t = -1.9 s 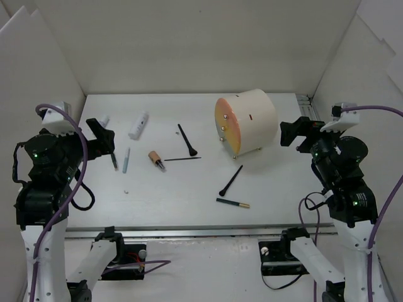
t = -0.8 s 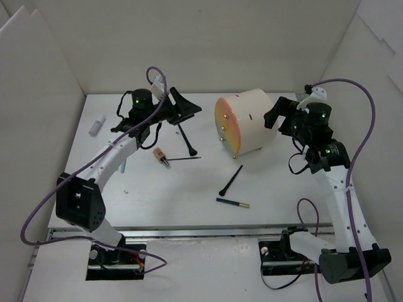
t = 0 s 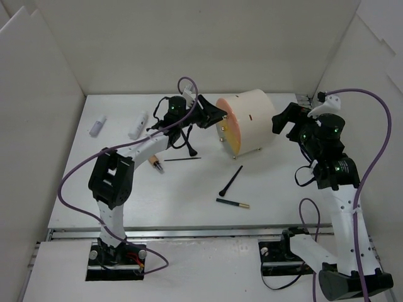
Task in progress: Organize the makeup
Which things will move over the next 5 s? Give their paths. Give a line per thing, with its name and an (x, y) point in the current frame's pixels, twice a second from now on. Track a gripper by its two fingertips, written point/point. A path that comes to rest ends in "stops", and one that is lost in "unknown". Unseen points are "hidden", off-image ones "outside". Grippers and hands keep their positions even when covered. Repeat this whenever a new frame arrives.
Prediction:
orange drawer: (229, 119) (229, 119) (229, 119) (229, 119) (228, 120) (225, 123) (222, 125) stops
robot's left gripper: (224, 116)/(226, 113) (223, 116)/(226, 113) (225, 116)/(228, 113) (226, 116)/(227, 115) (225, 118)/(226, 116) (213, 124)/(214, 122) (208, 128)/(209, 127) (199, 134)/(207, 126) (134, 129)/(148, 123) (107, 160)/(114, 157) (110, 158)/(114, 156)
robot's right gripper: (274, 118)/(297, 124) (276, 120)/(299, 125) (276, 121)/(299, 126) (277, 122)/(300, 127) (277, 124)/(300, 129) (276, 124)/(299, 129) (273, 125)/(296, 130) (272, 125)/(295, 130) (272, 125)/(294, 129) (268, 126)/(290, 129) (268, 129)/(290, 132)

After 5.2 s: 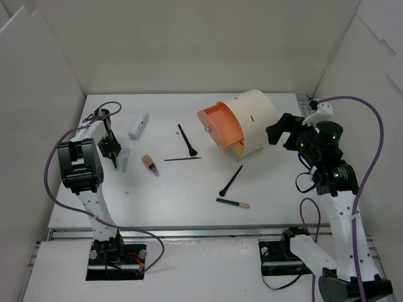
dark green makeup pencil: (113, 158) (118, 144) (173, 94) (209, 97) (218, 106) hidden hidden hidden hidden hidden hidden
light blue makeup pen: (126, 160) (126, 160) (126, 160) (126, 160) hidden hidden (126, 160) (125, 160) (125, 156) (146, 126) (192, 96)
beige foundation bottle: (150, 165) (150, 165) (152, 163) (155, 161) (157, 160) (158, 160) (159, 159) (158, 160) (156, 160) (155, 161) (153, 163)
robot's left gripper: (112, 158)/(116, 156) (118, 144)/(119, 143) (177, 89)/(178, 89) (218, 92)/(219, 91) (215, 104)/(218, 101) (201, 103)/(206, 99) (118, 142)/(132, 136) (120, 165)/(128, 162) (125, 164)/(126, 163) (145, 122)/(146, 122) (199, 100)/(200, 99)
robot's right gripper: (268, 129)/(290, 132) (269, 128)/(292, 131) (269, 128)/(292, 132) (274, 129)/(298, 132) (276, 131)/(300, 134) (276, 131)/(300, 134) (273, 133)/(297, 136) (272, 136)/(294, 138) stops

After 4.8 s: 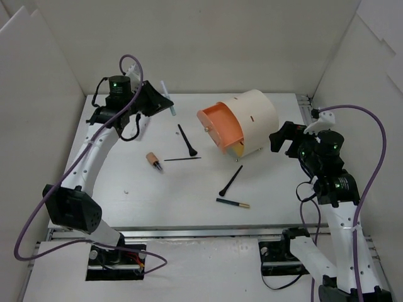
light blue makeup pen: (168, 98) (209, 100) (223, 121) (225, 132) (224, 134) (222, 133) (219, 132) (217, 130) stops
black pen with gold cap: (233, 203) (233, 203) (233, 203) (233, 203) (233, 203) (228, 207) (221, 212) (214, 216) (224, 174) (227, 126) (224, 125)
robot's left gripper: (171, 104)/(172, 103) (217, 100)/(218, 99) (218, 105)/(223, 102) (201, 106)/(217, 100) (138, 122)/(161, 117) (131, 132)/(154, 128) (127, 135)/(150, 130) (123, 138)/(147, 134) (124, 138)/(147, 133) (133, 145)/(155, 142) (142, 143)/(162, 141)
robot's right gripper: (271, 135)/(294, 138) (272, 135)/(295, 138) (274, 136)/(297, 139) (259, 155)/(276, 154) (238, 191)/(252, 189) (227, 208)/(242, 204) (217, 204)/(219, 203) (209, 209)/(210, 209) (205, 162)/(206, 161) (219, 109)/(221, 109) (212, 109)/(221, 106)

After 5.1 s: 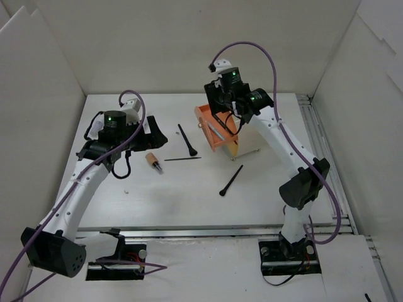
cream cylindrical makeup organizer: (246, 124) (246, 124) (246, 124) (246, 124) (245, 124) (243, 123) (242, 123) (242, 123) (242, 123) (240, 123) (235, 124)
orange drawer: (217, 124) (217, 124) (219, 123) (224, 122) (225, 120) (224, 118) (223, 118) (223, 118) (223, 118) (221, 119) (216, 120)
yellow drawer: (225, 133) (225, 133) (226, 133) (226, 133) (225, 132) (223, 130) (222, 130) (222, 130) (222, 130) (219, 131) (213, 131)
light blue makeup pen: (215, 131) (215, 131) (220, 131) (230, 129) hidden hidden hidden hidden hidden hidden hidden
robot's left gripper: (149, 141)/(167, 139) (185, 126)/(185, 126) (202, 126)/(202, 126) (215, 121)/(215, 121) (222, 118)/(223, 118) (203, 116)/(211, 113) (213, 133)/(217, 129) (217, 128)/(220, 124) (218, 129)/(219, 127) (216, 129)/(217, 128) (206, 133)/(207, 131)
robot's right gripper: (213, 106)/(224, 102) (274, 90)/(282, 90) (290, 101)/(290, 101) (274, 108)/(274, 108) (272, 106)/(272, 106) (272, 111)/(272, 111) stops

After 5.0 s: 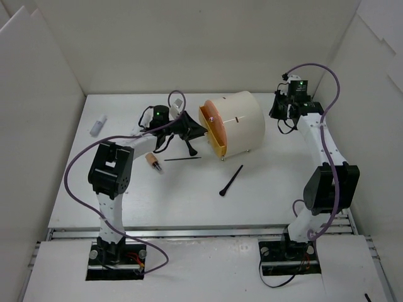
cream cylindrical makeup organizer: (235, 124) (234, 124) (234, 124) (233, 125) (233, 124) (236, 122) (239, 120) (242, 118) stops
orange drawer: (216, 120) (215, 121) (215, 121) (214, 121) (215, 121) (218, 119) (222, 117) (226, 116) stops
robot's left gripper: (206, 133)/(207, 131) (201, 135)/(202, 134) (199, 136)/(200, 135) (195, 138)/(197, 137) (195, 138)/(197, 137) (201, 133)/(202, 132) (203, 134)/(205, 132) (202, 136)/(203, 135) (198, 137)/(199, 136) (184, 144)/(196, 136) (165, 139)/(180, 132)
robot's right gripper: (270, 114)/(270, 114) (271, 108)/(271, 108) (239, 104)/(239, 104) (214, 122)/(214, 122) (216, 128)/(216, 128) (225, 126)/(225, 126) (229, 126)/(229, 126) (229, 126)/(229, 126) (229, 126)/(229, 126) (231, 125)/(231, 125) (235, 110)/(236, 110)

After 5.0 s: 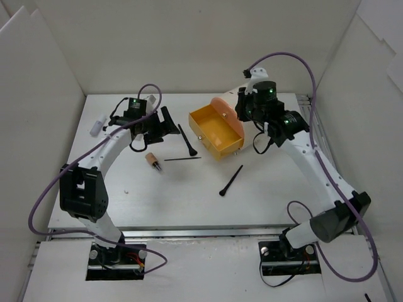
beige foundation bottle: (154, 162) (154, 162) (153, 162) (158, 147) (186, 117) (209, 122) (215, 123) hidden hidden hidden hidden
robot's left gripper: (164, 139)/(179, 132) (144, 154)/(158, 148) (146, 162)/(155, 158) (152, 158)/(157, 156) (181, 100)/(186, 96) (208, 117)/(212, 114) (210, 118)/(217, 112) (189, 104)/(200, 97) (128, 116)/(144, 114) (130, 128)/(145, 129) (137, 131)/(143, 132)
robot's right gripper: (236, 109)/(237, 109) (256, 121)/(258, 120) (258, 135)/(261, 134) (261, 135)/(263, 134) (263, 134)/(265, 134) (269, 139)/(272, 138) (272, 142)/(276, 142) (273, 144)/(278, 143) (265, 143)/(273, 143) (263, 142)/(271, 141) (262, 141)/(270, 140)

